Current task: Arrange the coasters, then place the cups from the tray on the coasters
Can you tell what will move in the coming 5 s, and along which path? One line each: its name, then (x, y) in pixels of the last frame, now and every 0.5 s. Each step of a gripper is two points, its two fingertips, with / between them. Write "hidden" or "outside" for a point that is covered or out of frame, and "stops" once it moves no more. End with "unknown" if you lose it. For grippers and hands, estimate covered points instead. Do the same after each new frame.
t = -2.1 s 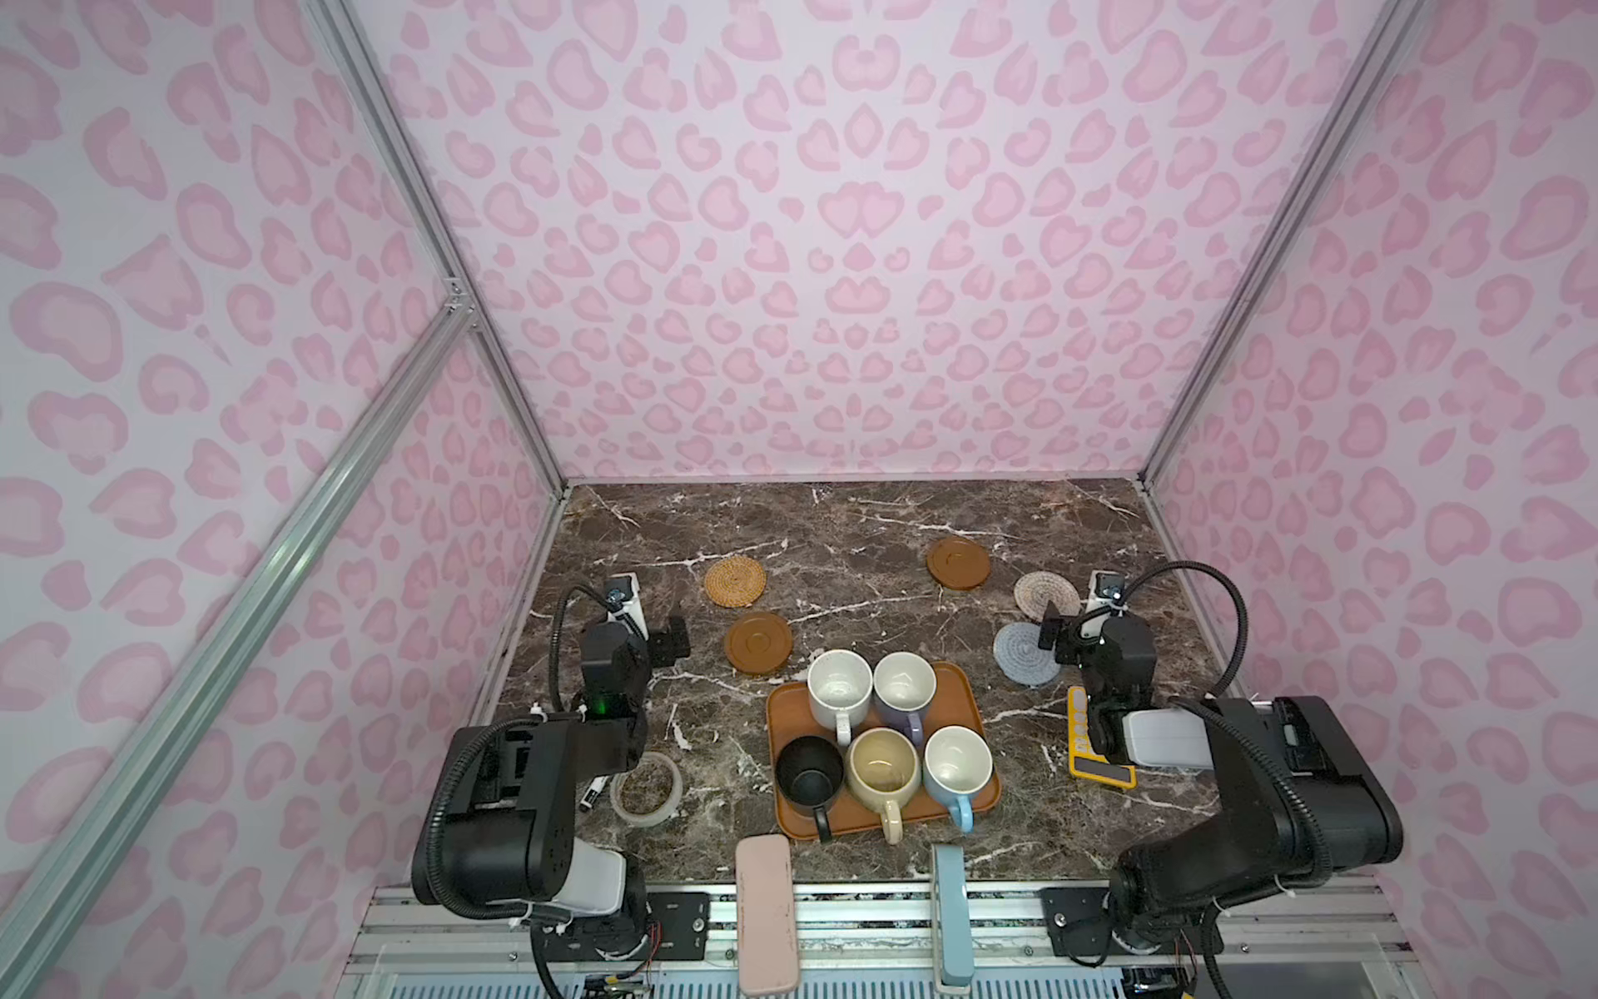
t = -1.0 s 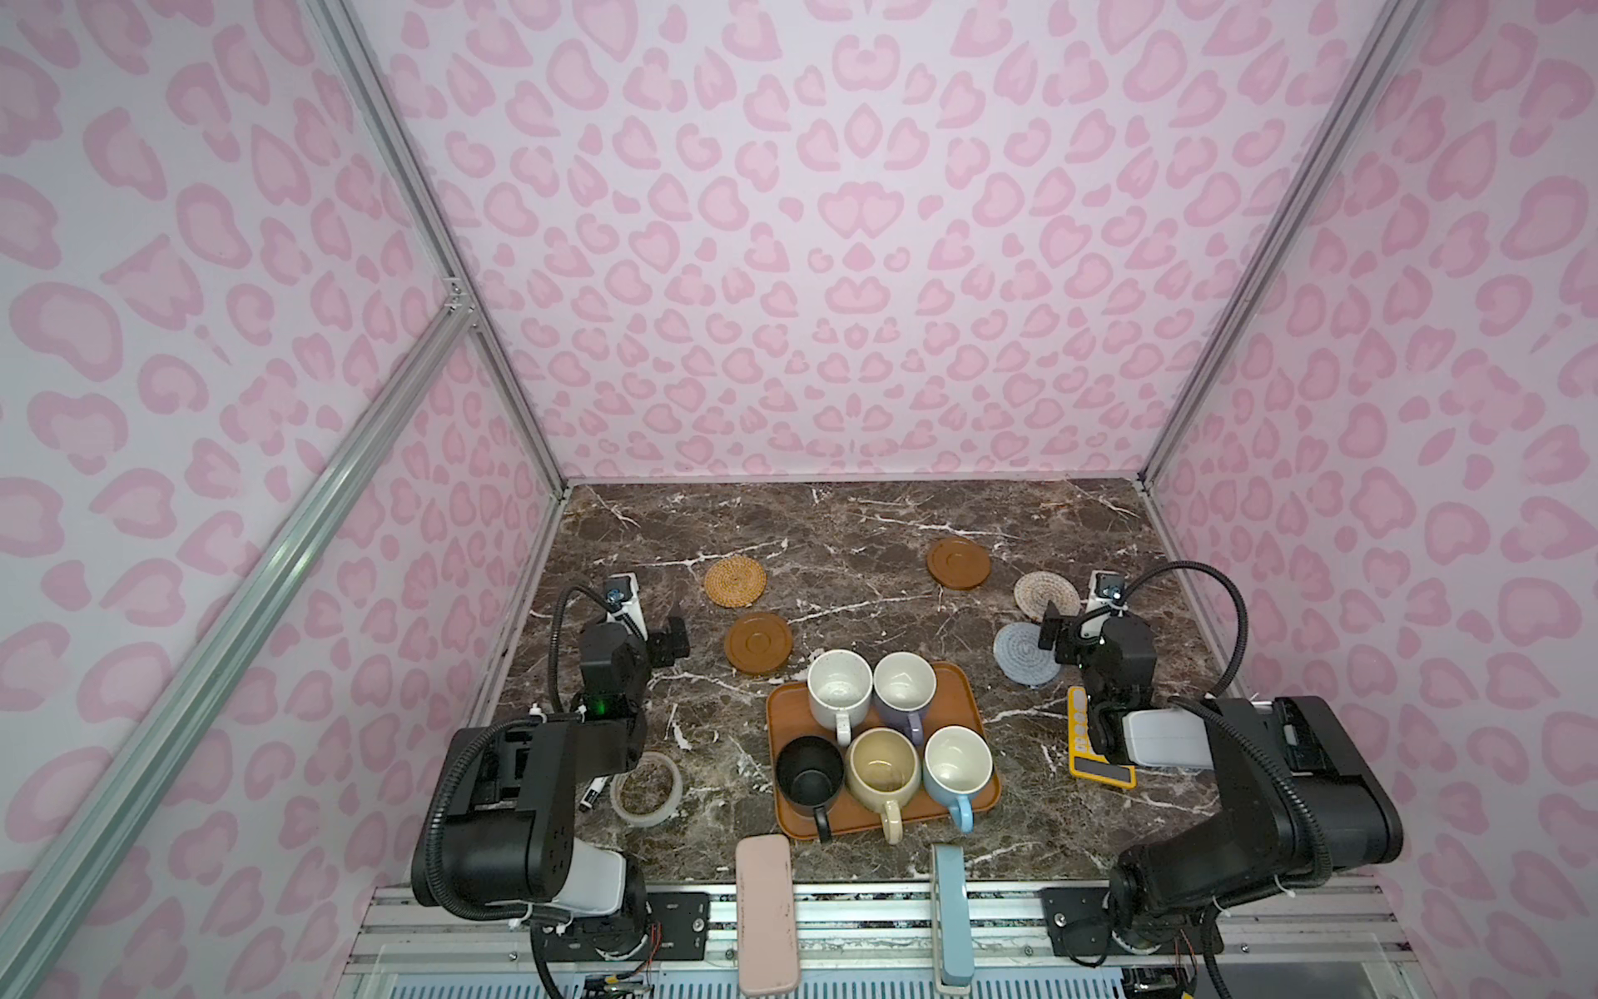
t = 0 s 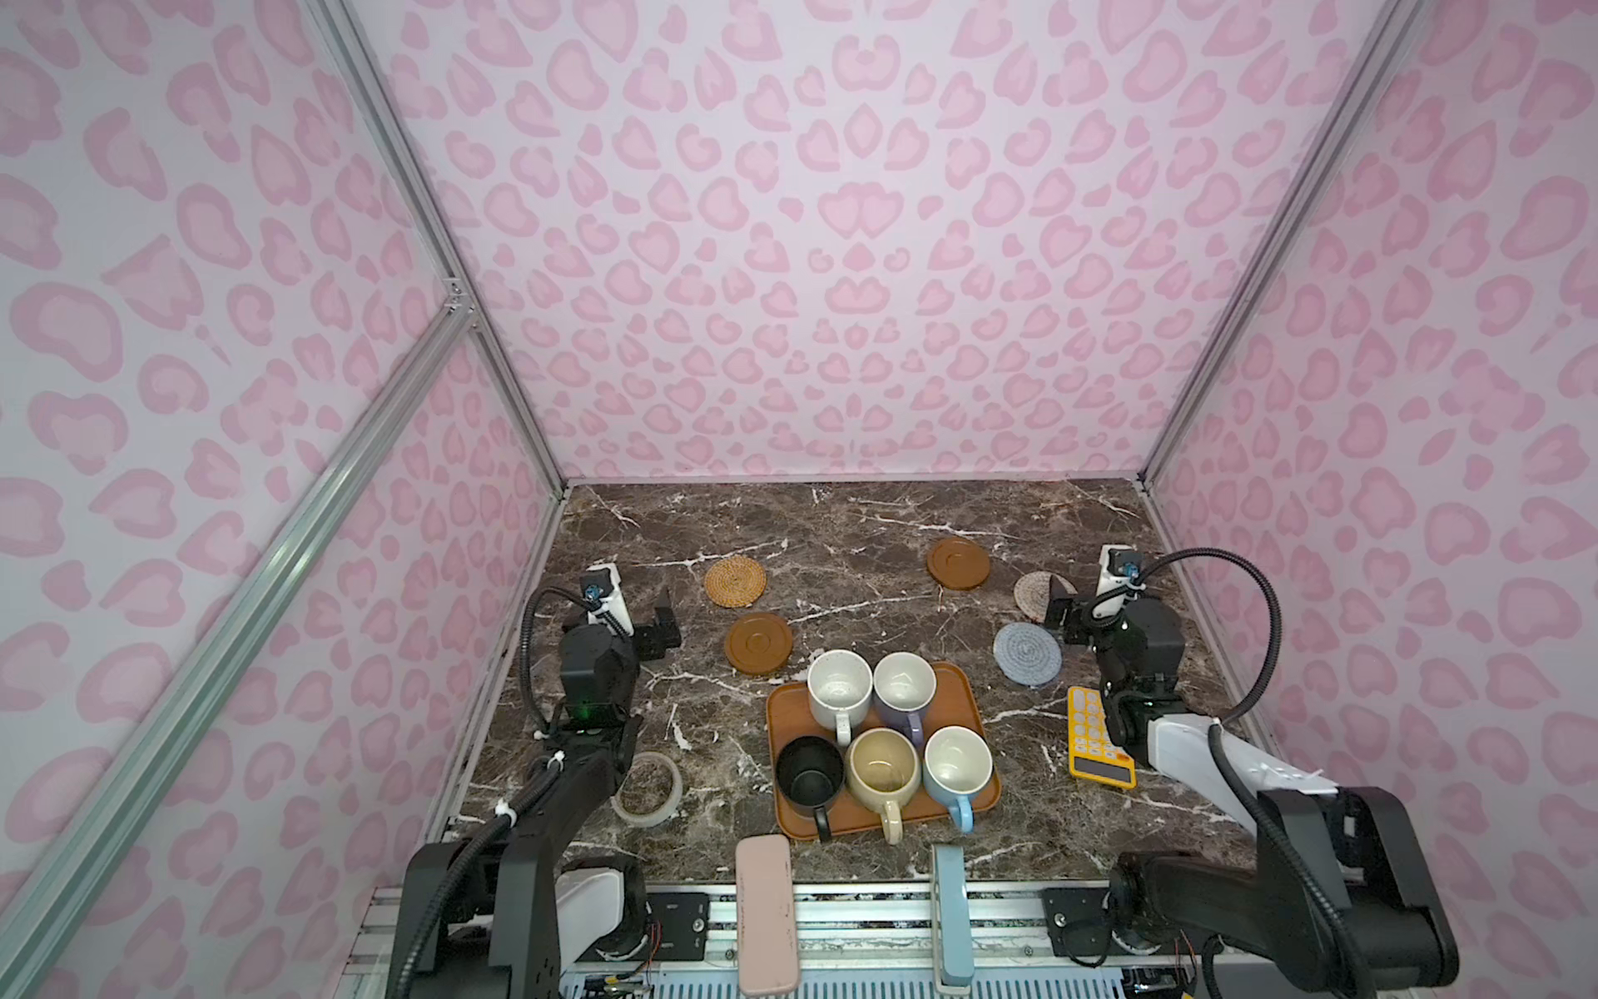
brown wooden coaster: (756, 642) (756, 642) (756, 642) (756, 642) (756, 642) (756, 642) (756, 642) (756, 642) (765, 638) (780, 623) (792, 600)
robot's left gripper: (603, 596)/(664, 589) (613, 565)/(662, 548) (669, 559)/(717, 541) (696, 563)/(749, 546) (710, 570)/(749, 559) (707, 583)/(742, 573) (697, 593)/(734, 579) (681, 591)/(718, 570) (675, 600)/(711, 577) (677, 605)/(712, 583) (717, 616)/(752, 598)
robot's right gripper: (1052, 579)/(1118, 582) (1057, 545)/(1115, 557) (949, 553)/(1003, 547) (854, 570)/(907, 552) (814, 580)/(861, 559) (783, 602)/(825, 577) (763, 616)/(800, 589) (755, 634)/(787, 607) (763, 637)/(789, 613) (793, 613)/(818, 595) (798, 588)/(821, 575)

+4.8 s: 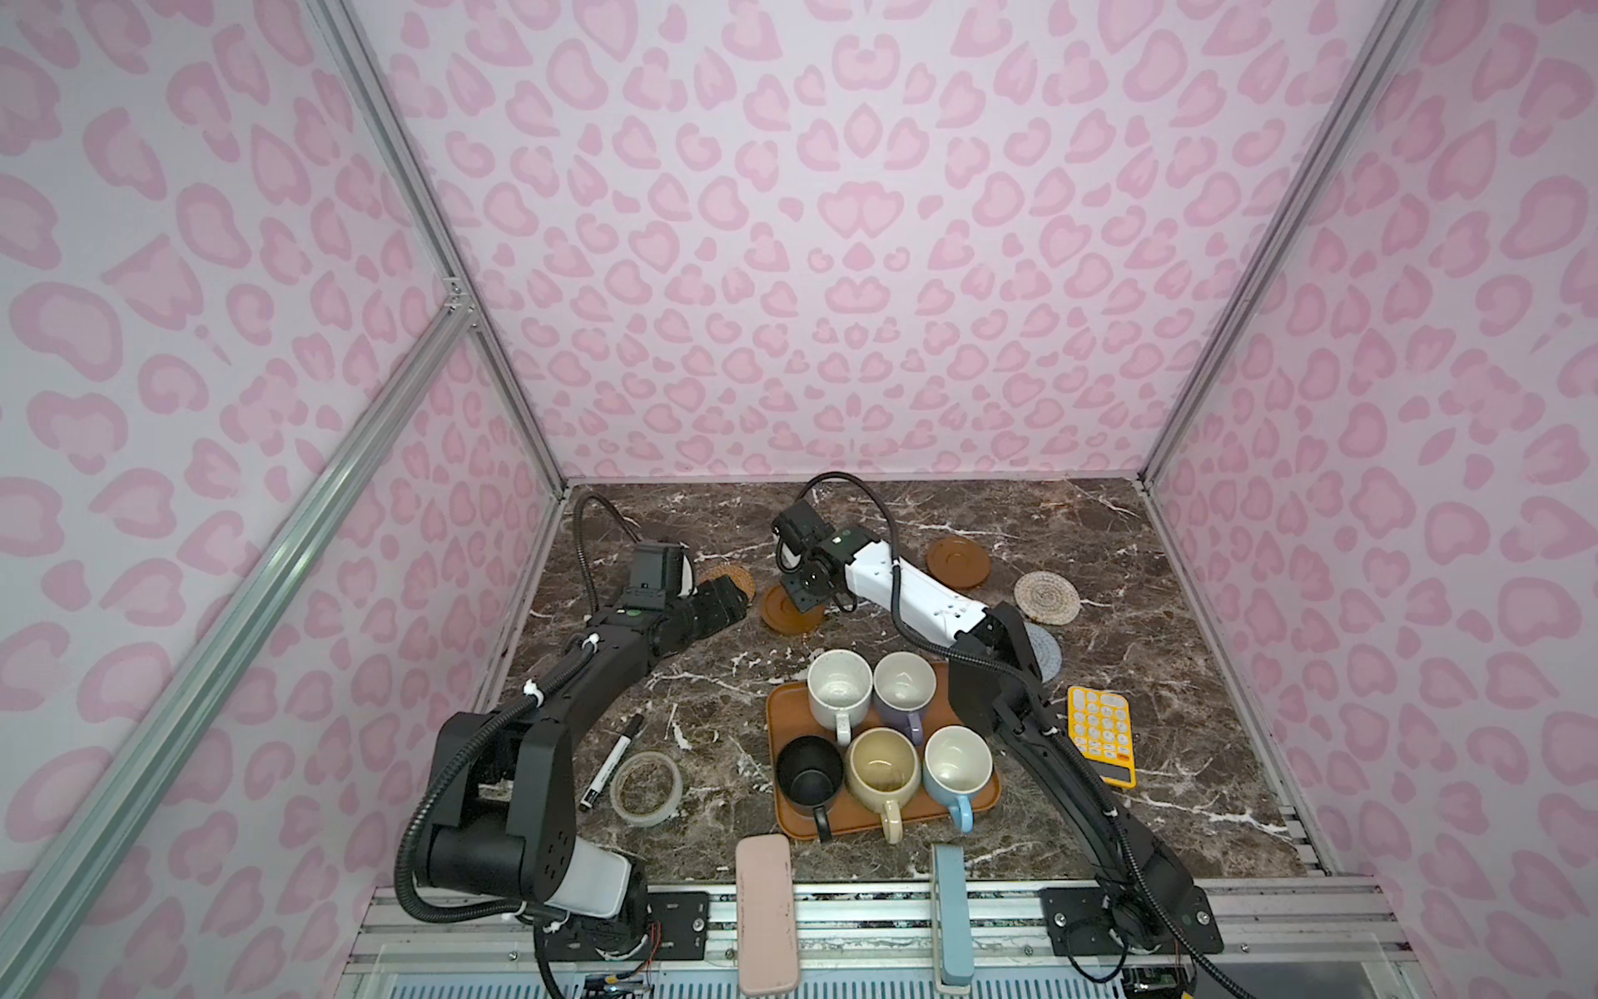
brown wooden coaster: (956, 562) (956, 562) hidden (956, 562) (956, 562) (956, 562) (940, 571) (903, 590) stops
robot's left gripper: (709, 612)/(744, 593) (729, 614)/(764, 597) (739, 592)/(785, 572) (785, 568)/(830, 554) (805, 562)/(851, 549) (809, 564)/(855, 551) (805, 566)/(851, 554) (786, 579)/(832, 566) (772, 584)/(819, 568) (771, 576)/(817, 563) (788, 583)/(837, 576)
robot's right gripper: (797, 597)/(821, 582) (797, 582)/(821, 570) (802, 563)/(848, 540) (896, 539)/(951, 532) (951, 542)/(993, 543) (960, 554)/(991, 555) (951, 569)/(977, 569) (902, 592)/(927, 587) (893, 583)/(926, 575) (913, 560)/(974, 551) (991, 589)/(1053, 597)

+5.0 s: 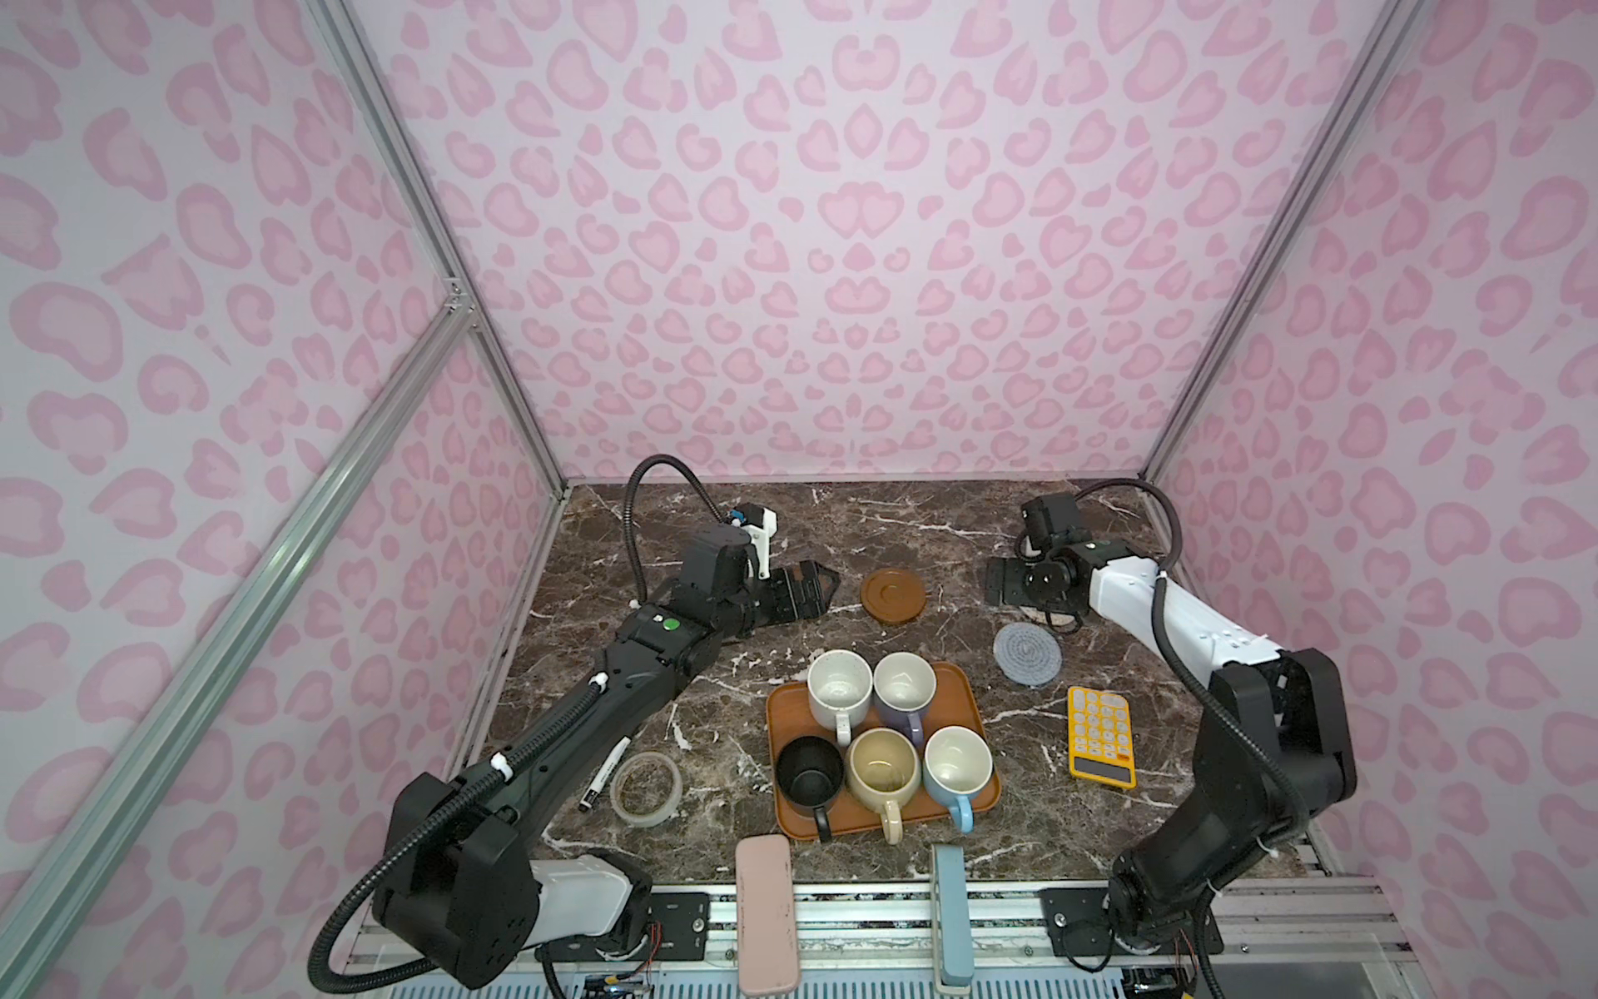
cream woven coaster: (1046, 597) (1046, 597) (1046, 597) (994, 587) (971, 589) stops
blue-grey coaster: (1026, 652) (1026, 652) (1026, 652) (1026, 652) (1026, 652) (1026, 652) (1026, 652) (1027, 650) (1032, 643) (1036, 636) (1038, 619)
robot's left gripper: (788, 583)/(837, 576) (797, 582)/(846, 574) (803, 579)/(853, 572) (802, 579)/(852, 571) (803, 578)/(853, 570) (804, 580)/(853, 572) (807, 574)/(855, 565) (825, 579)/(875, 577) (847, 595)/(898, 600) stops
robot's right gripper: (991, 589)/(1053, 597) (1029, 586)/(1077, 597) (1017, 586)/(1055, 593) (965, 585)/(999, 585) (943, 588)/(976, 586) (935, 588)/(967, 586) (935, 581)/(971, 579) (966, 618)/(1026, 620) (1000, 658)/(1041, 662) (1002, 656)/(1039, 659) (1011, 621)/(1047, 625)

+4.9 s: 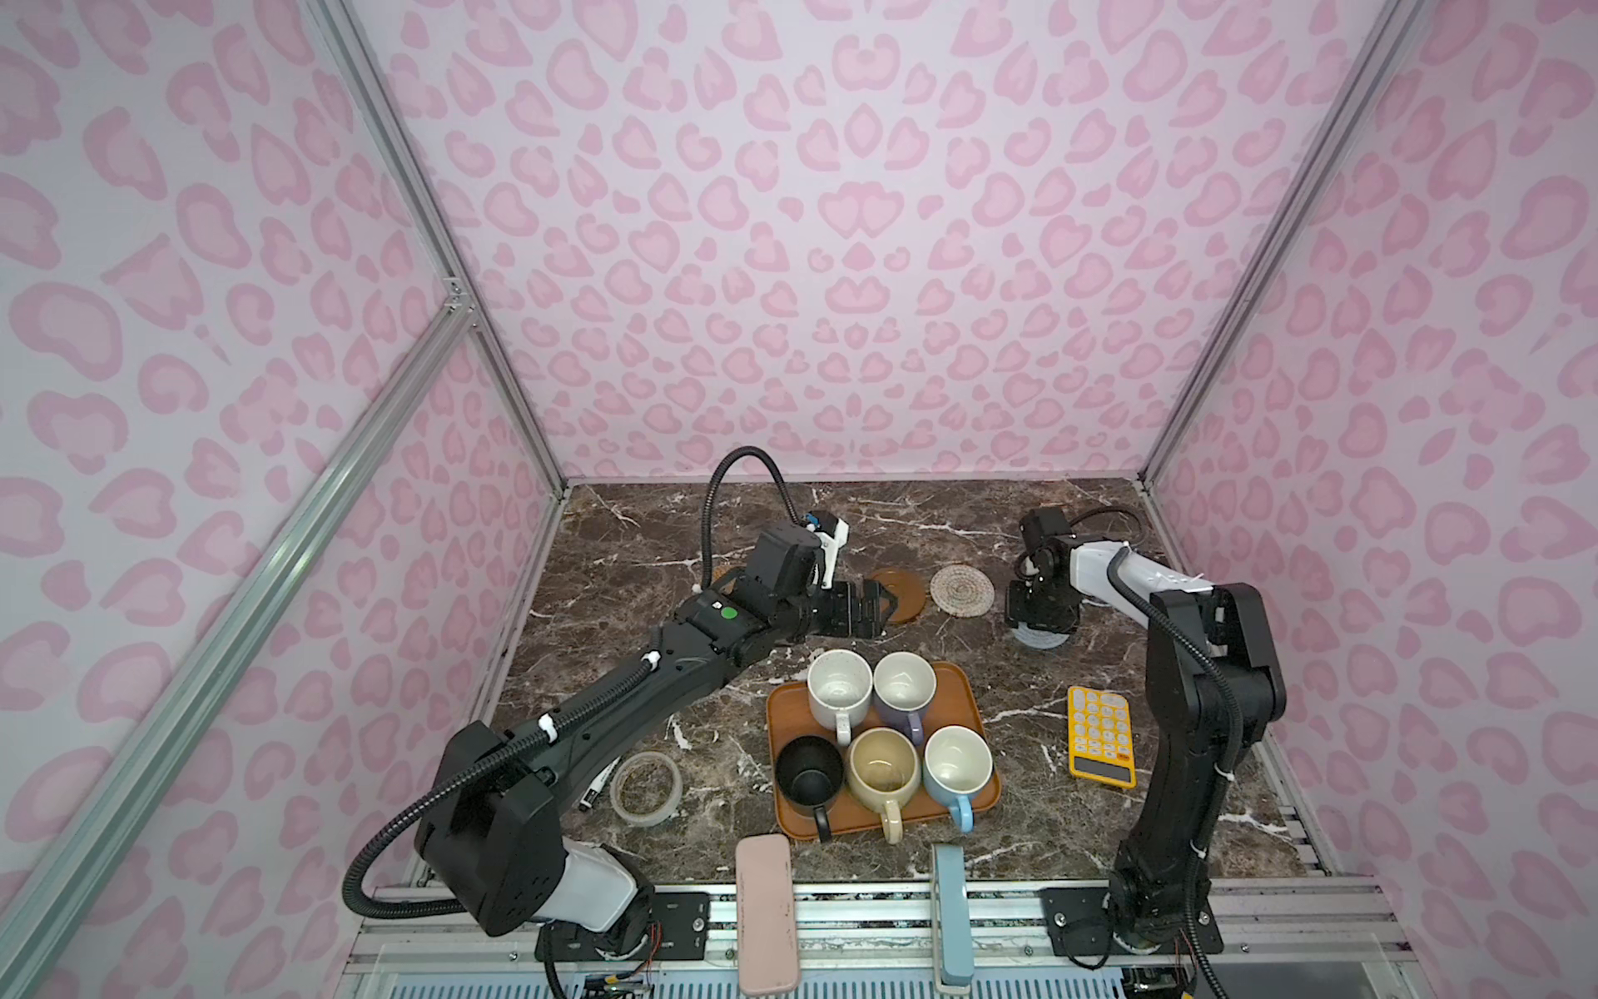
robot's left gripper: (845, 596)/(896, 601) (842, 596)/(894, 601) (843, 592)/(896, 596) (820, 601)/(874, 603) (790, 645)/(848, 647) (819, 702)/(863, 709) (824, 711)/(858, 716) (830, 714)/(857, 718) (838, 717)/(849, 719) (837, 708)/(846, 709) (791, 669)/(801, 669)
robot's right gripper: (1011, 626)/(1046, 631) (1004, 599)/(1038, 602) (999, 589)/(1043, 594) (995, 559)/(1058, 564) (947, 599)/(1007, 593) (933, 642)/(992, 635) (928, 645)/(985, 637) (932, 650)/(990, 642) (933, 647)/(991, 639) (931, 644)/(988, 637) (884, 638)/(939, 623)

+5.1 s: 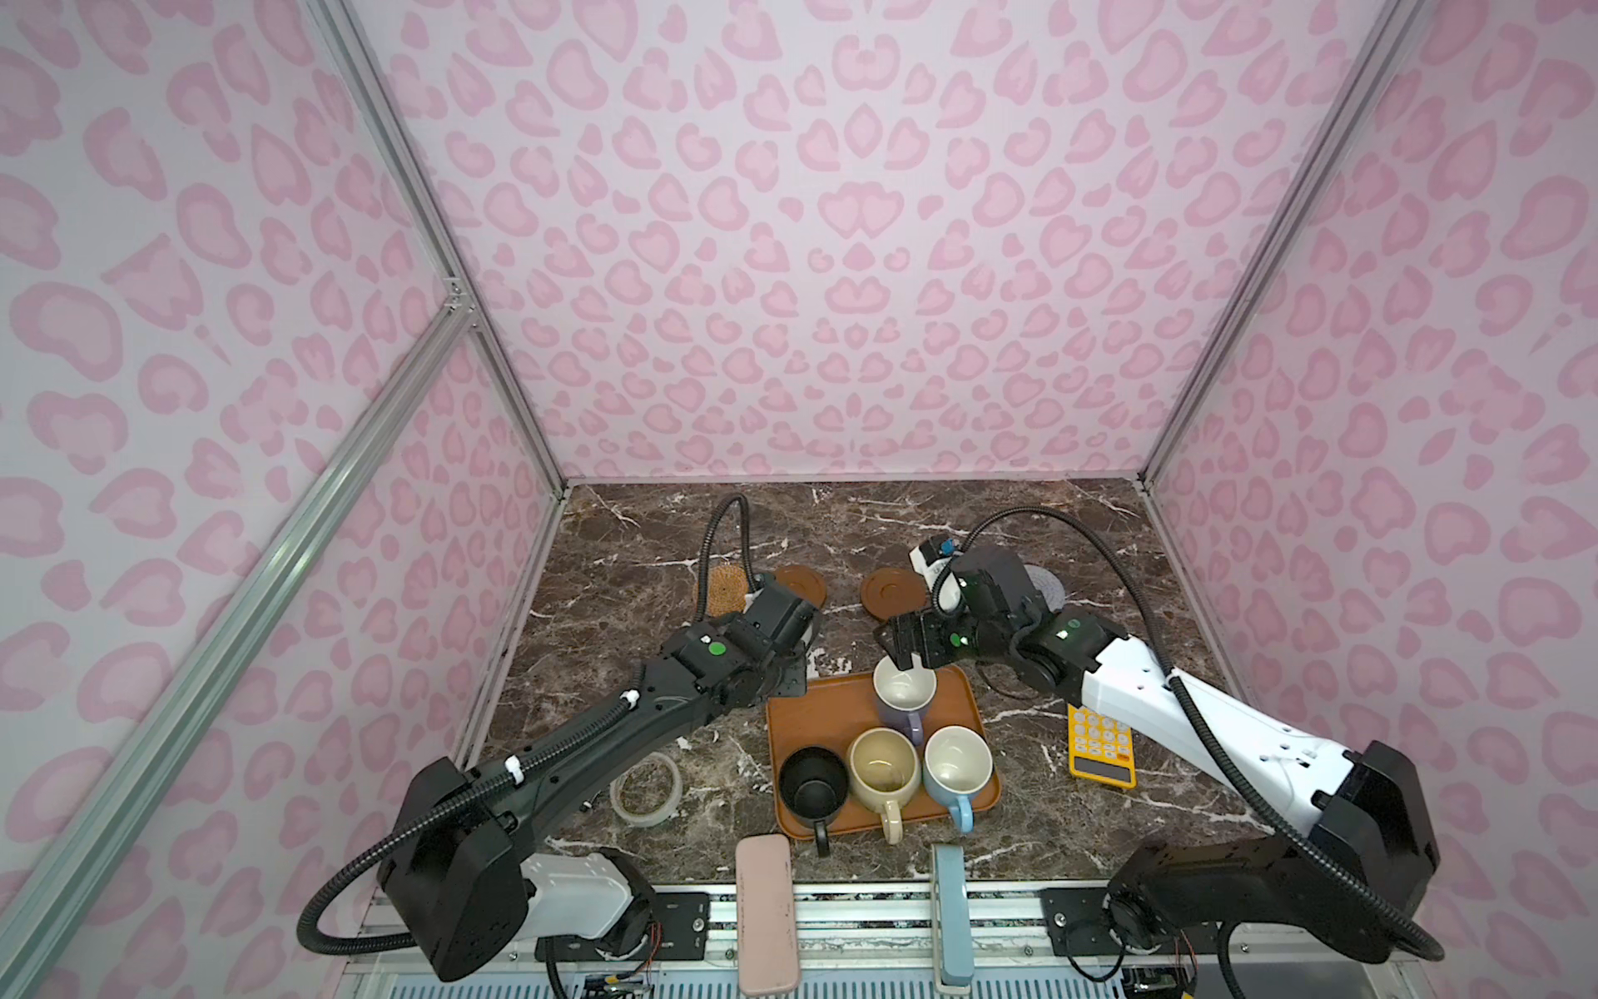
robot's left gripper: (781, 662)/(791, 661) (730, 619)/(740, 618) (722, 585)/(731, 583) (725, 588)/(733, 587) (715, 590)/(739, 585) (689, 585)/(744, 568) (762, 612)/(813, 604) (802, 657)/(850, 656) stops
robot's right gripper: (876, 634)/(931, 620) (809, 602)/(863, 588) (804, 595)/(855, 582) (810, 591)/(862, 579) (811, 591)/(863, 579) (865, 626)/(926, 611) (907, 704)/(949, 689) (904, 722)/(939, 706) (907, 715)/(933, 703) (916, 711)/(925, 707) (916, 702)/(924, 699)

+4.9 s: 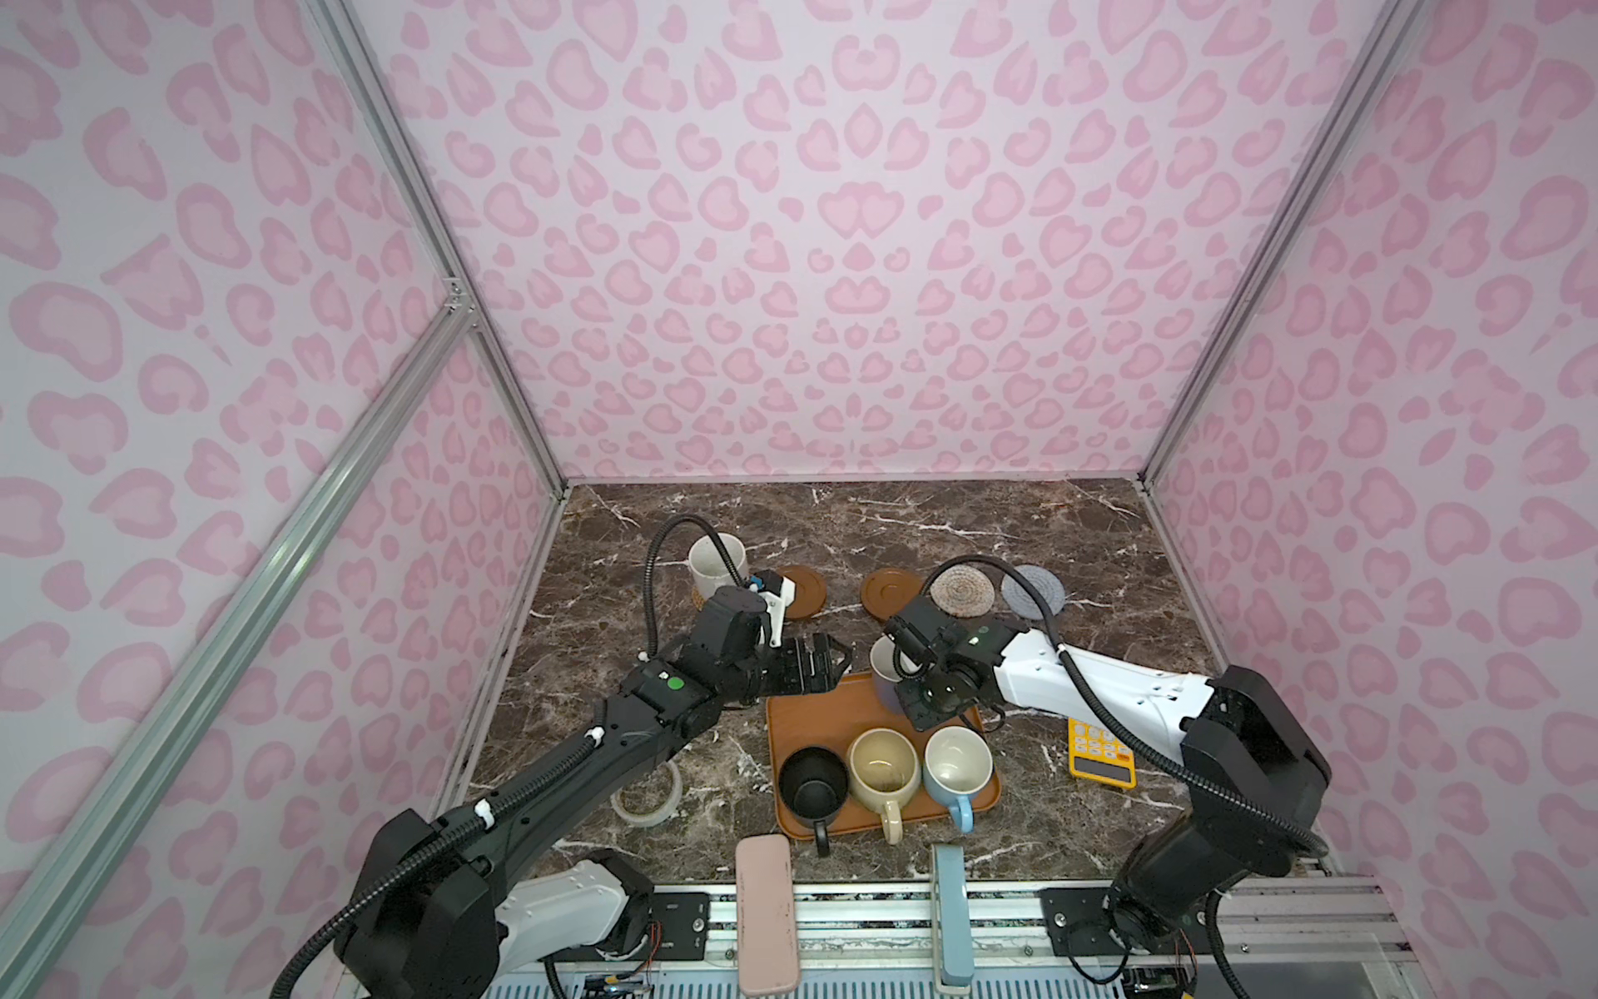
purple mug with white inside: (899, 674) (891, 627) (840, 589) (809, 567) hidden hidden hidden (791, 574) stops
robot's left gripper: (803, 656)/(852, 653) (790, 626)/(838, 619) (741, 594)/(785, 577) (708, 597)/(753, 575) (711, 608)/(755, 587) (712, 613)/(756, 593) (708, 611)/(753, 591) (708, 629)/(756, 613) (764, 702)/(818, 701) (779, 760)/(840, 772) (782, 803)/(849, 818)
robot's right gripper: (917, 707)/(924, 703) (900, 662)/(907, 659) (844, 597)/(852, 596) (800, 584)/(808, 582) (800, 601)/(807, 600) (796, 603)/(804, 601) (786, 605)/(805, 601) (795, 598)/(829, 592) (835, 618)/(897, 606) (901, 678)/(963, 662) (927, 697)/(988, 681)

